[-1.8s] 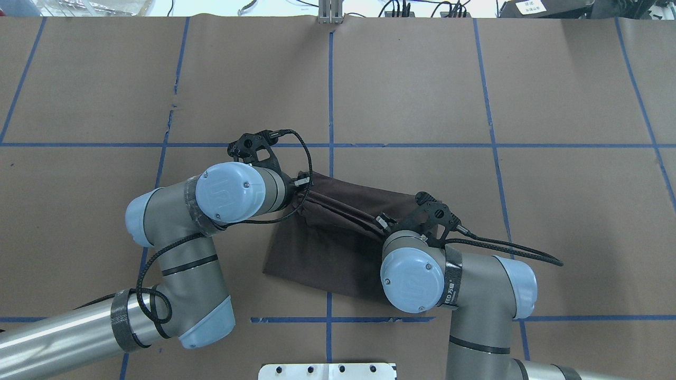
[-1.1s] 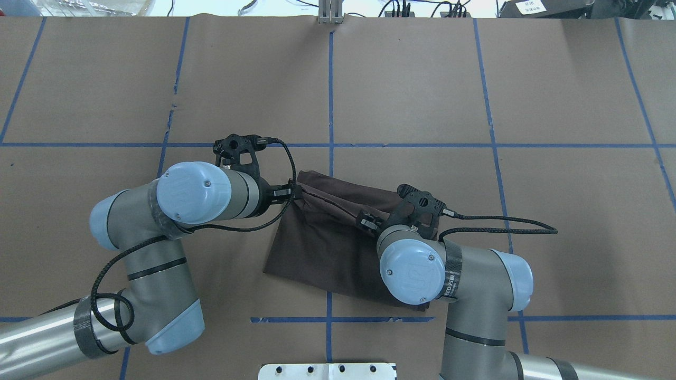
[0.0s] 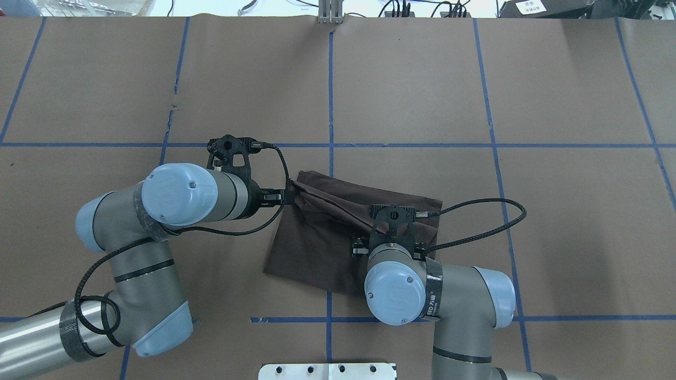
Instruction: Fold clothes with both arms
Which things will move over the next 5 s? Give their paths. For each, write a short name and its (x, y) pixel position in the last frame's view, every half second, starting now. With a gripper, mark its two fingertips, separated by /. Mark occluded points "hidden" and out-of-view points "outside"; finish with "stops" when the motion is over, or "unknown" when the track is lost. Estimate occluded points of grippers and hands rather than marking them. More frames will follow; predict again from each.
robot's left gripper: (247, 199)/(286, 198) (247, 198)/(286, 198) (248, 198)/(287, 198) (251, 200)/(290, 200) (262, 201)/(301, 200) (269, 201)/(307, 201) (276, 200)/(313, 199) (279, 186)/(316, 184) (274, 154)/(310, 152) (273, 152)/(310, 149) (283, 175)/(315, 168)
robot's right gripper: (367, 239)/(407, 243) (370, 238)/(409, 239) (393, 198)/(432, 201) (425, 151)/(463, 157) (408, 144)/(446, 151) stops

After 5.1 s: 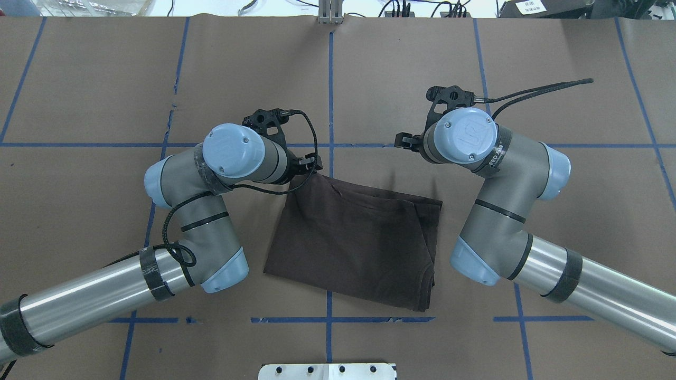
dark brown shirt: (356, 240) (356, 240) (357, 241) (343, 232) (330, 224) (322, 218) stops
robot's left gripper: (285, 176)/(315, 169) (294, 176)/(318, 168) (305, 179)/(314, 176) (303, 176)/(304, 175) (274, 168)/(276, 167) (260, 166)/(268, 163) (227, 145)/(262, 143) (202, 141)/(241, 144) stops
robot's right gripper: (408, 146)/(446, 152) (409, 146)/(446, 152) (409, 146)/(447, 153) (409, 146)/(447, 153) (409, 146)/(447, 152) (409, 146)/(446, 153) (396, 154)/(434, 160) (385, 185)/(424, 185) (392, 189)/(430, 185) (405, 161)/(442, 159) (407, 125)/(444, 126)

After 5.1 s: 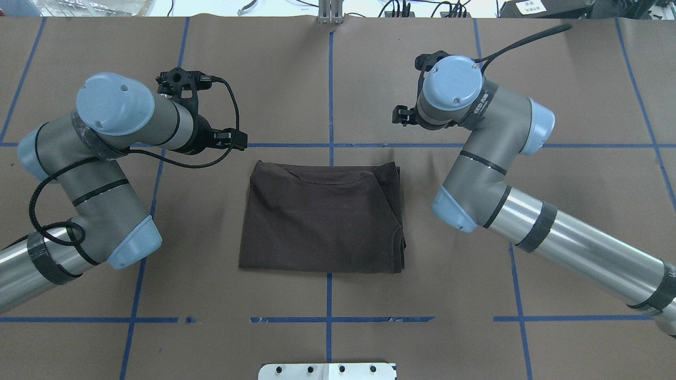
robot's left gripper: (203, 145)/(242, 146) (153, 146)/(193, 152) (29, 132)/(71, 150) outside outside outside outside outside stops
robot's right gripper: (410, 123)/(448, 125) (513, 118)/(552, 113) (649, 119)/outside outside outside outside stops

